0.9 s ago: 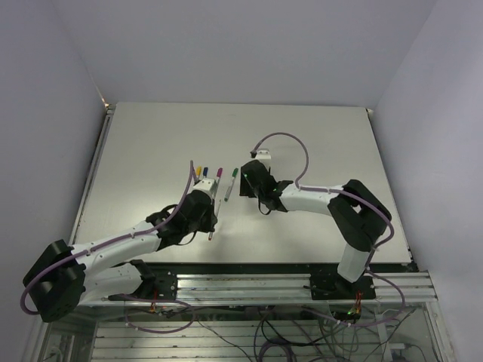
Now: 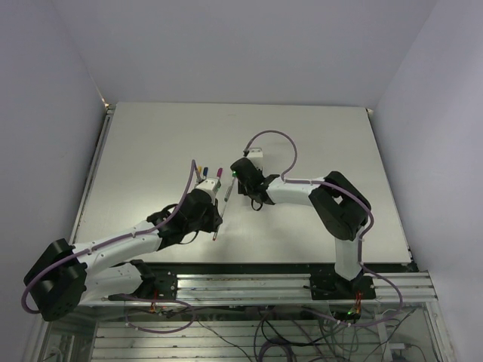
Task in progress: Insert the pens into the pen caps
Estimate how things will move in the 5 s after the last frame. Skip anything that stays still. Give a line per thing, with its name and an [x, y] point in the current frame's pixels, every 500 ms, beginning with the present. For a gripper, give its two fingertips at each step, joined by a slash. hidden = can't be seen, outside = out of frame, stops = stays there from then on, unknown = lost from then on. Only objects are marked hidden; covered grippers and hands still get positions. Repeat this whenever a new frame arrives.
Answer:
white pen with red end: [220, 221] [221, 220] [239, 210] [260, 199] [267, 194] [267, 195] [268, 195] [267, 196] [266, 199] [262, 199] [256, 197]
red pen cap: hidden hidden hidden [273, 174] [279, 169] [278, 168] [277, 169] [276, 171] [271, 175] [267, 180] [261, 178]
robot's left gripper: [221, 220]/[221, 220] [221, 220]/[221, 220] [236, 212]/[236, 212] [263, 199]/[263, 199] [268, 195]/[268, 195] [268, 197]/[268, 197] [269, 198]/[269, 198] [269, 197]/[269, 197] [267, 200]/[267, 200] [263, 195]/[263, 195] [258, 193]/[258, 193]
robot's right gripper: [243, 186]/[251, 186] [248, 186]/[249, 186] [263, 173]/[264, 174] [274, 165]/[275, 164] [282, 159]/[284, 159] [281, 159]/[282, 159] [281, 159]/[282, 159] [280, 161]/[281, 160] [272, 167]/[273, 166] [269, 172]/[270, 172] [262, 171]/[263, 171]

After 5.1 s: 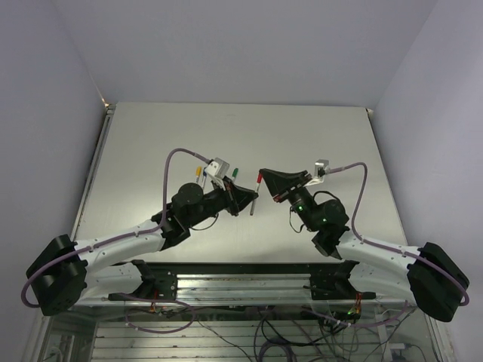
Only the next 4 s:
white pen with red end: [255, 197] [248, 193] [247, 190] [249, 192] [248, 190] stops
red pen cap: [260, 177] [252, 174] [250, 171] [255, 176] [254, 176] stops
robot's left gripper: [256, 192]/[256, 192] [250, 190]/[250, 190] [243, 196]/[243, 196] [254, 185]/[254, 185] [248, 189]/[248, 189] [243, 186]/[249, 187] [238, 168]/[244, 169] [191, 164]/[197, 164] [182, 171]/[189, 170]
robot's right gripper: [261, 171]/[262, 170] [255, 170]/[258, 169] [275, 162]/[286, 161] [288, 188]/[300, 190] [291, 194]/[304, 198] [292, 194]/[306, 199] [305, 183]/[325, 192] [327, 168]/[347, 180] [312, 163]/[338, 173]

